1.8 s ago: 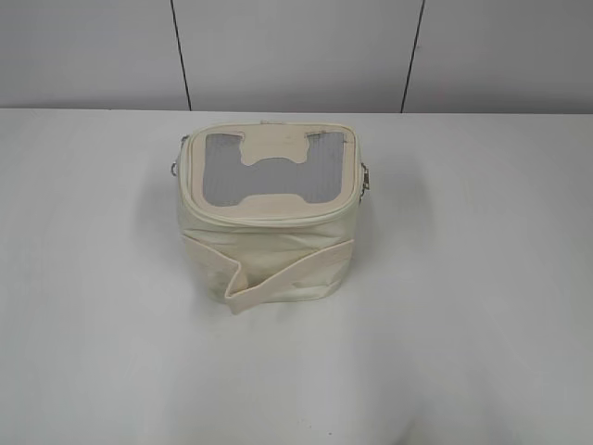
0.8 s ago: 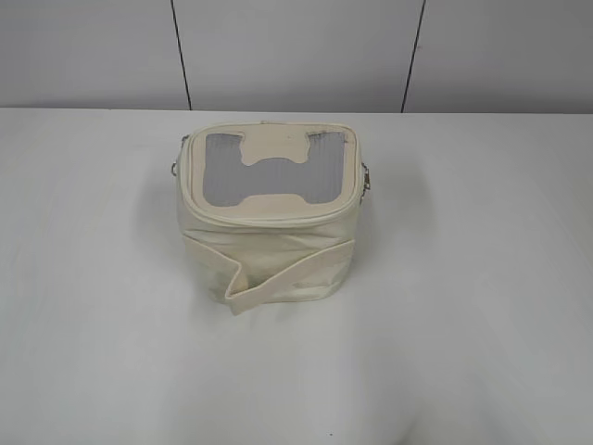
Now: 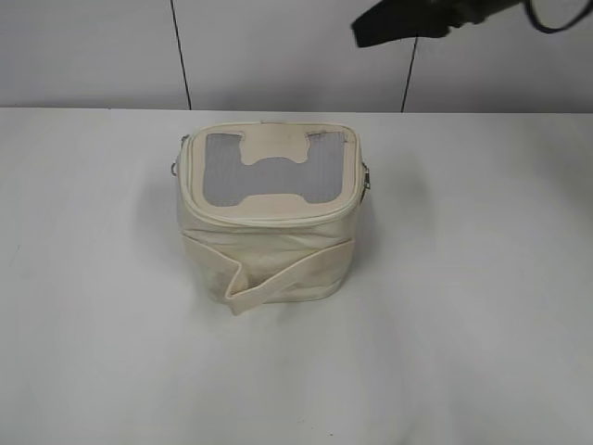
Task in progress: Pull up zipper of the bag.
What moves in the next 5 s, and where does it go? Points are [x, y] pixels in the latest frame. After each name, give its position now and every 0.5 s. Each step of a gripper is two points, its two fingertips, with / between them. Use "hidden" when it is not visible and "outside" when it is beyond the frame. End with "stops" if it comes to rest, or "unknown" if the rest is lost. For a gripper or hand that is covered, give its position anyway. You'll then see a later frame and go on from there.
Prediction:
robot's left gripper: outside outside outside [84, 131]/[106, 135] [146, 160]/[163, 185] [166, 150]/[183, 174] [193, 162]/[193, 164] [141, 166]/[142, 166] [169, 258]/[169, 259] [287, 275]/[293, 284] [166, 126]/[187, 140]
robot's right gripper: [345, 31]/[363, 25] [234, 101]/[247, 93] [237, 137]/[239, 135] [238, 138]/[239, 137] [238, 138]/[239, 137] [238, 138]/[239, 137] [238, 138]/[240, 138] [239, 138]/[241, 137] [239, 136]/[241, 136] [244, 131]/[248, 131] [364, 59]/[374, 65]

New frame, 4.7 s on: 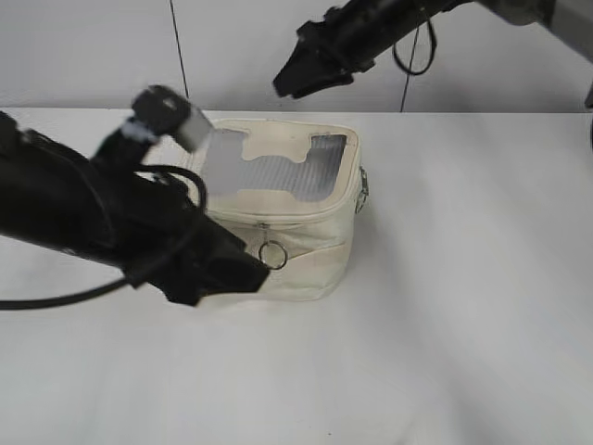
robot's left gripper: [239, 247]/[259, 272] [222, 79]/[238, 88] [291, 106]/[301, 119] [284, 140]/[286, 142] [284, 137]/[285, 139] [283, 136]/[284, 138] [283, 136]/[284, 138] [283, 137]/[284, 138] [283, 137]/[284, 138] [284, 136]/[285, 138] [286, 132]/[288, 133]
robot's right gripper: [283, 86]/[296, 90] [399, 92]/[408, 97] [392, 185]/[416, 190] [368, 213]/[396, 210] [349, 219]/[376, 212] [361, 227]/[388, 218] [370, 181]/[399, 175] [353, 185]/[379, 179] [346, 176]/[357, 173] [377, 201]/[378, 200] [355, 240]/[356, 240]

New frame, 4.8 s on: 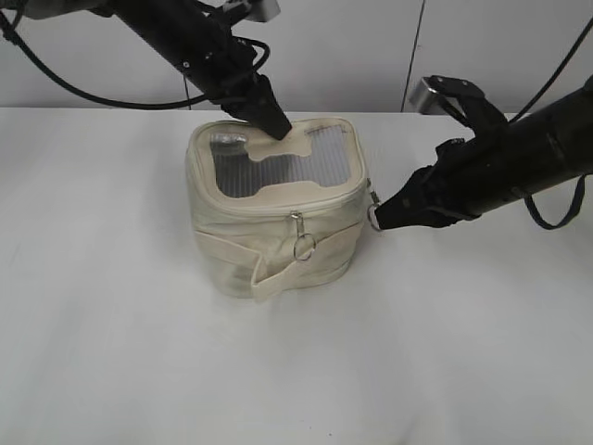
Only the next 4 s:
robot's left gripper: [284, 134]/[286, 135] [290, 134]/[292, 135] [287, 112]/[300, 118] [230, 63]/[244, 65] outside outside stops
robot's right gripper: [378, 223]/[379, 223] [261, 258]/[262, 258] [313, 272]/[343, 262] [492, 287]/[529, 279] outside outside stops

